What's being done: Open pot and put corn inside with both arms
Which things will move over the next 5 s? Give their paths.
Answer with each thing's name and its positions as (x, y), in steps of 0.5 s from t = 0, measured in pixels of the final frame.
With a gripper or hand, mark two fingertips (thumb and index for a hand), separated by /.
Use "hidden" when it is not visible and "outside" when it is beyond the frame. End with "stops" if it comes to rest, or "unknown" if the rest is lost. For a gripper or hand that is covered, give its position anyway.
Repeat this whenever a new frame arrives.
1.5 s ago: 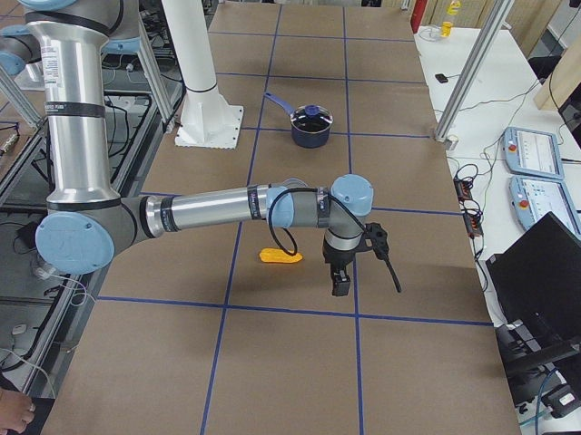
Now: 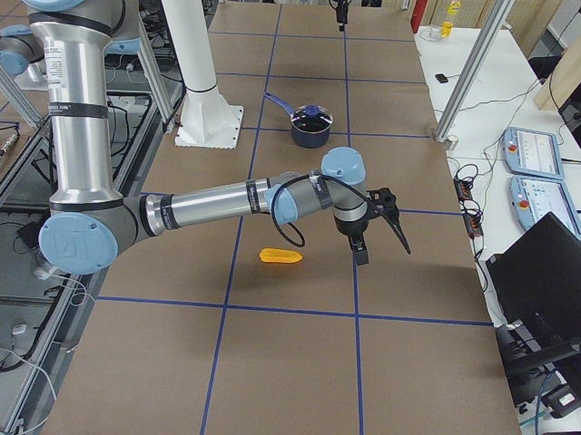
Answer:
glass lid with blue knob: (311, 117) (311, 117) (311, 117) (311, 117) (311, 117) (313, 113) (317, 101) (320, 90) (318, 73) (315, 55) (313, 48)
left gripper: (342, 31)/(342, 28) (331, 68)/(331, 64) (320, 101)/(320, 97) (316, 106)/(316, 102) (311, 112)/(311, 107) (310, 111)/(310, 106) (313, 100)/(313, 95) (316, 89)/(317, 84) (313, 70)/(317, 67) (309, 51)/(317, 49) (307, 43)/(317, 41)

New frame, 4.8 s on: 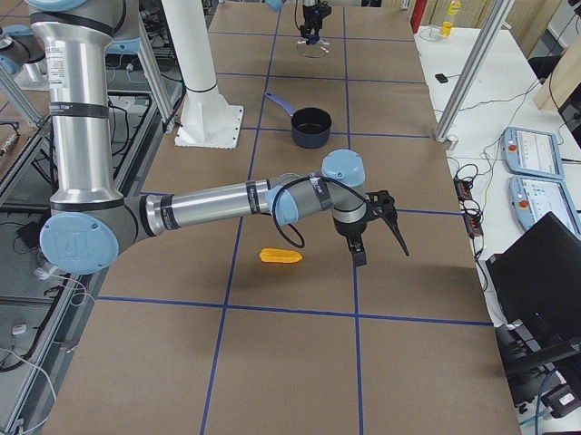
yellow corn cob: (281, 256) (281, 256) (281, 256) (281, 256) (281, 256) (281, 256) (279, 253) (276, 250) (274, 246) (273, 245) (284, 225)
right gripper: (360, 266)/(360, 258) (360, 265)/(360, 258) (360, 265)/(360, 258) (357, 263)/(356, 256) (344, 256)/(343, 250) (331, 250)/(330, 244) (314, 250)/(313, 242) (295, 254)/(294, 244) (276, 258)/(275, 246) (274, 257)/(273, 246) (285, 236)/(285, 226)

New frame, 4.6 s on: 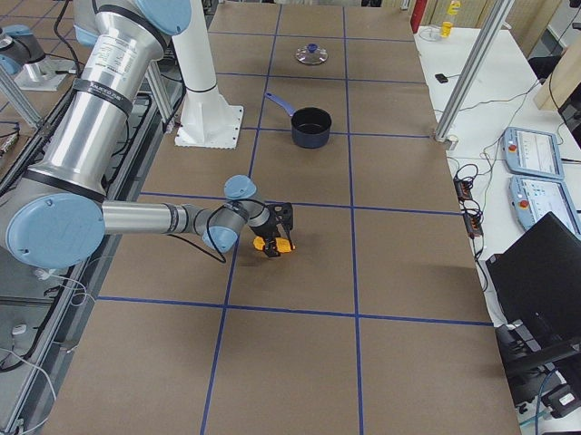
yellow corn cob: (273, 245) (287, 220) (301, 195) (321, 139) (322, 125) (316, 127) (310, 130) stops
right gripper: (274, 256)/(273, 246) (289, 229)/(288, 220) (303, 202)/(303, 194) (323, 146)/(323, 138) (339, 131)/(338, 124) (352, 133)/(351, 127) (365, 137)/(364, 132) (368, 209)/(368, 203) (365, 262)/(366, 255) (353, 286)/(354, 279) (340, 307)/(341, 300)

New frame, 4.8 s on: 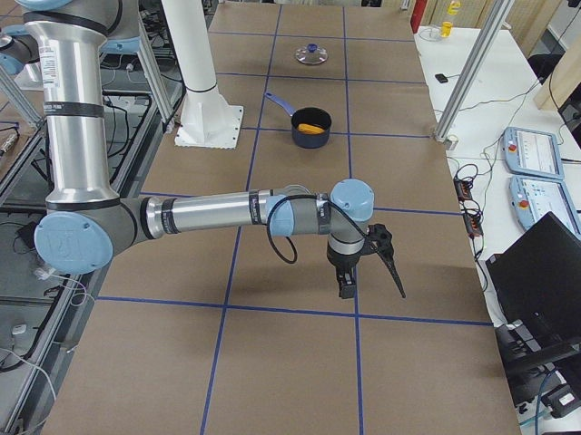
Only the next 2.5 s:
right gripper: (347, 298)/(348, 291) (333, 316)/(333, 308) stops
human hand on the right: outside outside (65, 278)/(68, 286) outside outside (152, 141)/(148, 150)

